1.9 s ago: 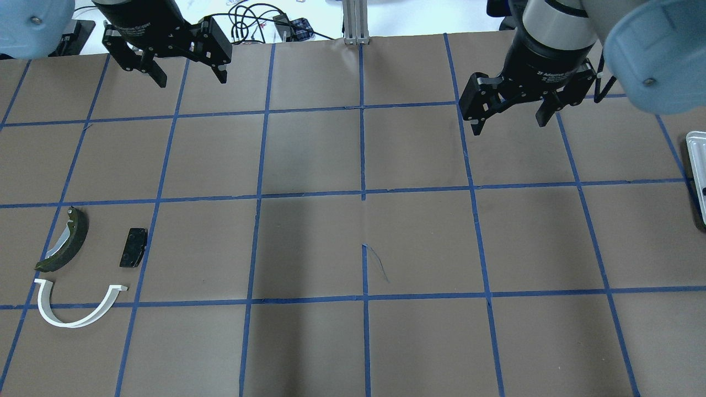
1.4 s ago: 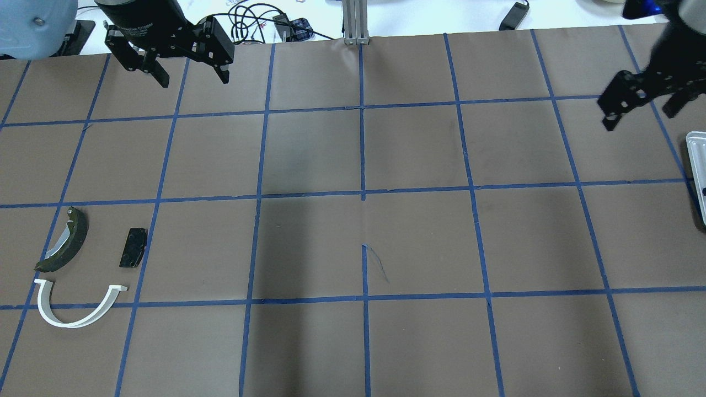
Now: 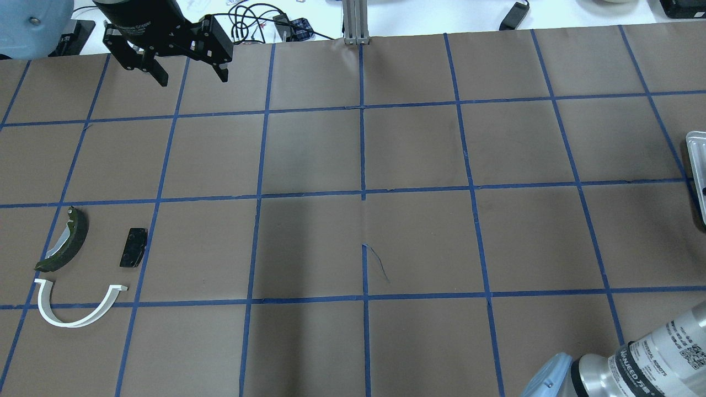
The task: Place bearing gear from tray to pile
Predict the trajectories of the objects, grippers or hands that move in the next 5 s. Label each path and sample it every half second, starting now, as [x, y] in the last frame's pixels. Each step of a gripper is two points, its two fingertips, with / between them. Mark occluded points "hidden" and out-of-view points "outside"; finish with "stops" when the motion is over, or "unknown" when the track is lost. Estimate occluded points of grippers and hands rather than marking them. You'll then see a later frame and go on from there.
robot's left gripper: [169, 82]/[224, 78] [169, 82]/[224, 78] [167, 81]/[222, 77] [164, 81]/[219, 77] [164, 81]/[220, 77] [164, 80]/[219, 76] [164, 81]/[219, 76] [176, 94]/[229, 90] [238, 145]/[283, 144] [292, 208]/[332, 205] [300, 234]/[339, 232]
robot's right gripper: outside outside outside [642, 142]/[652, 140] [498, 155]/[508, 155] [372, 196]/[382, 198] [324, 222]/[336, 225] [342, 182]/[381, 189] [442, 147]/[481, 145] [568, 141]/[606, 126] [685, 166]/outside

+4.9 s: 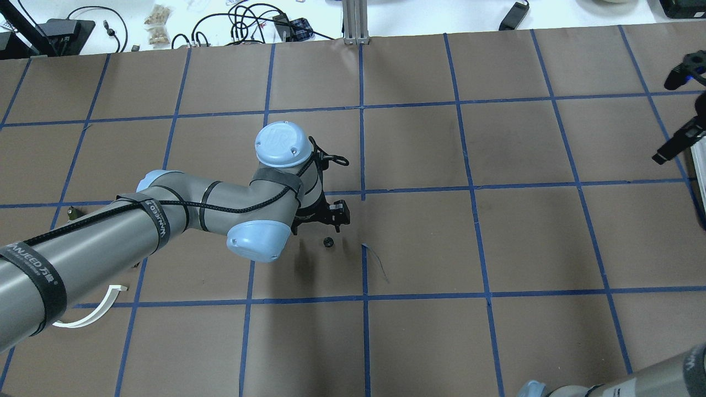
small black bearing gear: [329, 241] [329, 241] [328, 241] [323, 235] [272, 226] [167, 235] [103, 255] [106, 260] stops
robot's left gripper: [298, 230]/[337, 228] [307, 241]/[346, 241] [318, 244]/[338, 244] [321, 236]/[332, 236] [275, 223]/[286, 223] [156, 231]/[167, 232] [93, 255]/[104, 254] [84, 254]/[102, 254] [63, 241]/[106, 240] [59, 219]/[104, 220] [81, 165]/[133, 164]
robot's right gripper: [660, 158]/[691, 135] outside outside outside outside outside outside outside outside outside [619, 146]/[625, 140]

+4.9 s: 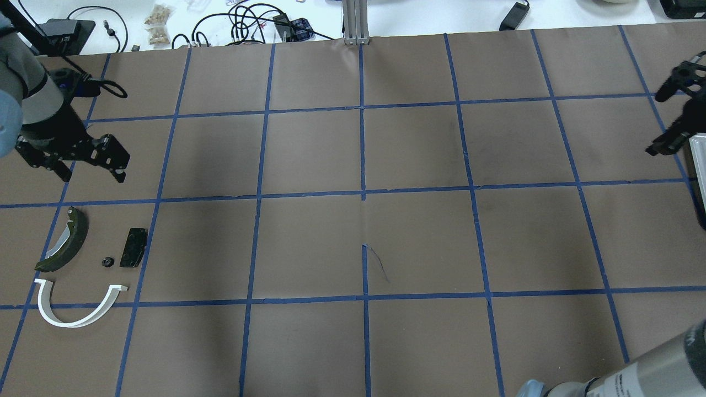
small black bearing gear: hidden hidden [416, 178] [377, 203] [357, 216] [357, 216] [357, 216] [355, 215] [345, 212] [335, 209] [261, 204]
robot's left gripper: [71, 180]/[120, 180] [123, 129]/[182, 125] [171, 129]/[229, 126] [175, 125]/[233, 123] [177, 127]/[234, 124] [225, 160]/[273, 157] [303, 193]/[343, 191] [335, 210]/[372, 209] [344, 216]/[370, 215] [347, 209]/[357, 209] [262, 202]/[273, 202]
robot's right gripper: [658, 151]/[663, 144] [515, 152]/[523, 148] [408, 178]/[418, 177] [362, 206]/[372, 208] [372, 177]/[409, 179] [430, 140]/[476, 138] [485, 163]/[542, 159] [501, 176]/[565, 171] [500, 93]/[563, 85] [497, 99]/[561, 92] [493, 108]/[555, 102]

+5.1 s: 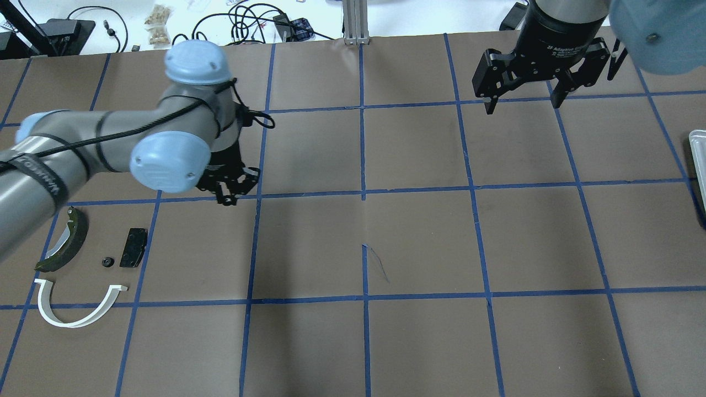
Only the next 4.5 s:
small black bearing gear: [226, 202] [118, 216] [66, 230] [83, 249] [93, 257] stops
robot's left gripper: [224, 200]/[235, 202] [108, 212]/[120, 214] [59, 228]/[70, 230] [75, 247]/[86, 248] [61, 240]/[92, 245] [41, 185]/[87, 190] [100, 126]/[157, 126] [136, 120]/[195, 116] [157, 106]/[212, 98] [160, 105]/[214, 99]
robot's right gripper: [491, 109]/[552, 104] [483, 109]/[543, 106] [481, 111]/[540, 108] [480, 109]/[539, 106] [478, 109]/[537, 106] stops

